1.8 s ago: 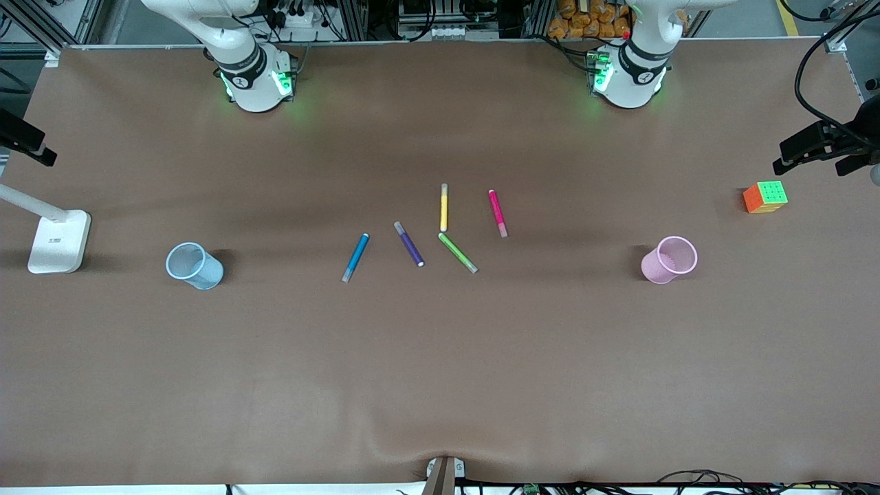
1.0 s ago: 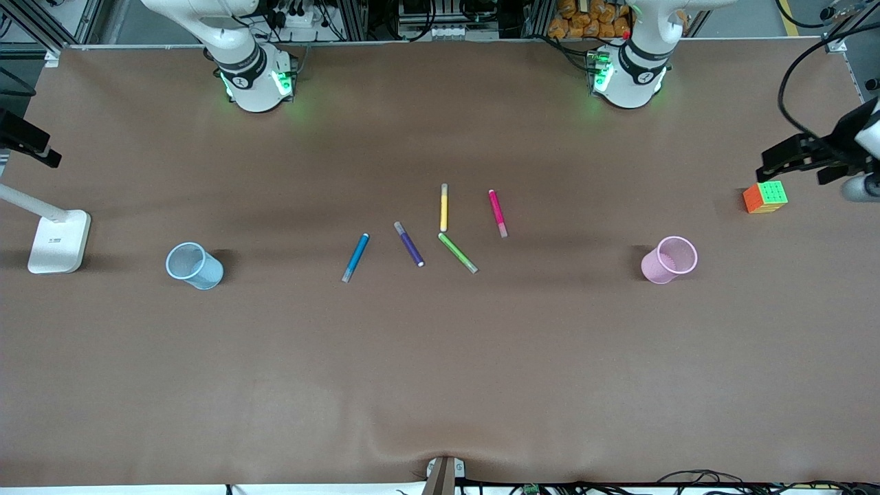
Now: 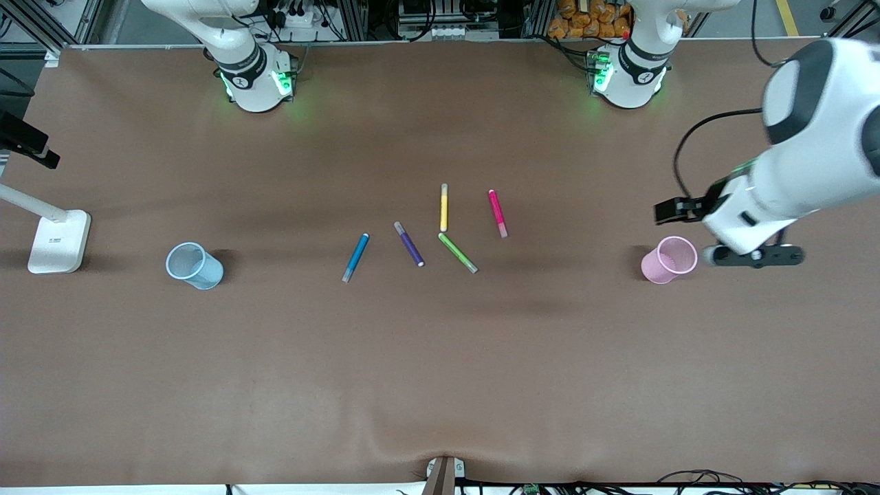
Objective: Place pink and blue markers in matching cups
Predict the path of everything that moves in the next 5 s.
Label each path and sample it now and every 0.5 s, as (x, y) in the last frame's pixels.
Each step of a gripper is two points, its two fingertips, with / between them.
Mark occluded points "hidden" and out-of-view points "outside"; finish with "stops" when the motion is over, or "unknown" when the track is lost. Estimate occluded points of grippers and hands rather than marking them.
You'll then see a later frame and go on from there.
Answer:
pink marker: (498, 213) (498, 213) (498, 213) (498, 213) (498, 213) (498, 213) (498, 213) (498, 213) (491, 215) (512, 217) (573, 232)
robot's left gripper: (663, 222)/(713, 221) (622, 228)/(669, 226) (590, 235)/(634, 232) (538, 234)/(578, 227) (499, 233)/(533, 223) (492, 240)/(525, 229) (494, 238)/(515, 229) (491, 235)/(509, 228) (496, 232)/(502, 230) (512, 234)/(518, 232) (567, 244)/(574, 242)
robot's right gripper: outside/(55, 163) outside/(56, 163) outside/(56, 163) (1, 161)/(59, 165) (22, 172)/(79, 173) (154, 238)/(203, 230) (219, 274)/(260, 277) (272, 267)/(311, 268) (315, 262)/(350, 266) (332, 259)/(365, 268) (333, 262)/(365, 270)

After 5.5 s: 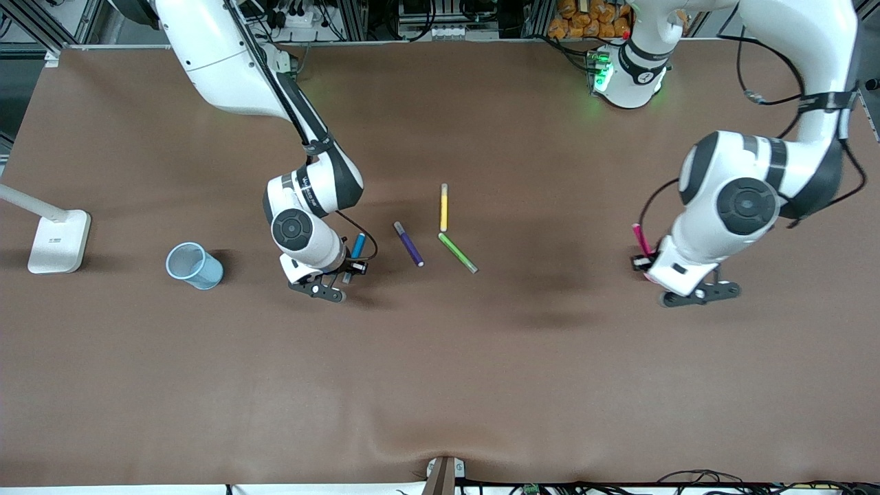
pink marker: (645, 250) (701, 275) (703, 267) (692, 265) (682, 263) (672, 261) stops
blue marker: (353, 258) (344, 267) (280, 278) (236, 266) (193, 254) (156, 244) (161, 248) (167, 254) (174, 261) (183, 265) (189, 265)
robot's left gripper: (652, 271)/(660, 270) (706, 294)/(715, 294) (707, 285)/(716, 285) (689, 280)/(698, 280) (684, 282)/(692, 282) (679, 286)/(704, 285) (693, 291)/(742, 286) (691, 266)/(742, 260) (685, 227)/(739, 221) (700, 196)/(757, 195) (719, 185)/(776, 183)
robot's right gripper: (346, 269)/(353, 271) (335, 277)/(342, 279) (275, 293)/(282, 292) (228, 286)/(234, 283) (182, 264)/(184, 258) (154, 255)/(155, 247) (153, 253)/(154, 245) (171, 257)/(172, 250) (173, 274)/(175, 267) (178, 283)/(181, 264) (150, 291)/(161, 254)

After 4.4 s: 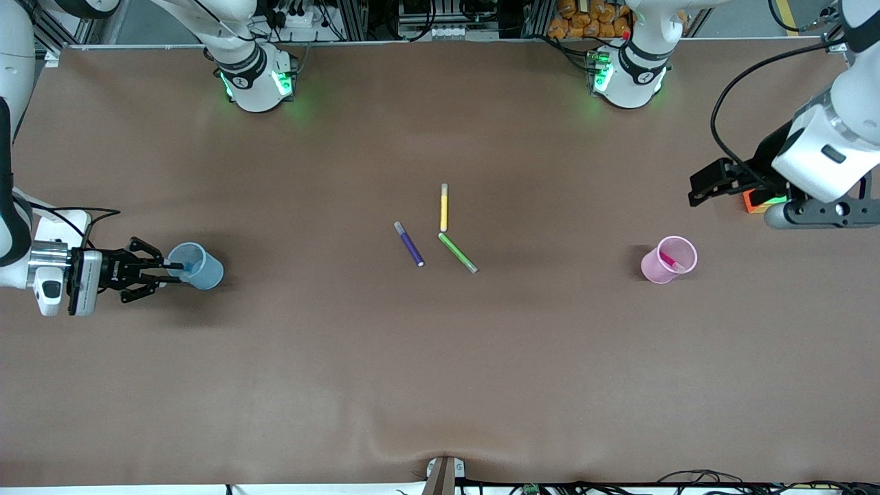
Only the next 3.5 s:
robot's left gripper: (696, 204)/(752, 202) (719, 184)/(777, 183) (724, 187)/(780, 186) (759, 187)/(817, 188) (751, 180)/(810, 180) stops
robot's right gripper: (180, 279)/(182, 268) (157, 292)/(167, 255) (136, 281)/(156, 247) (91, 259)/(136, 235) (83, 228)/(131, 221) (63, 186)/(111, 190) (28, 182)/(80, 188) (30, 180)/(83, 184)

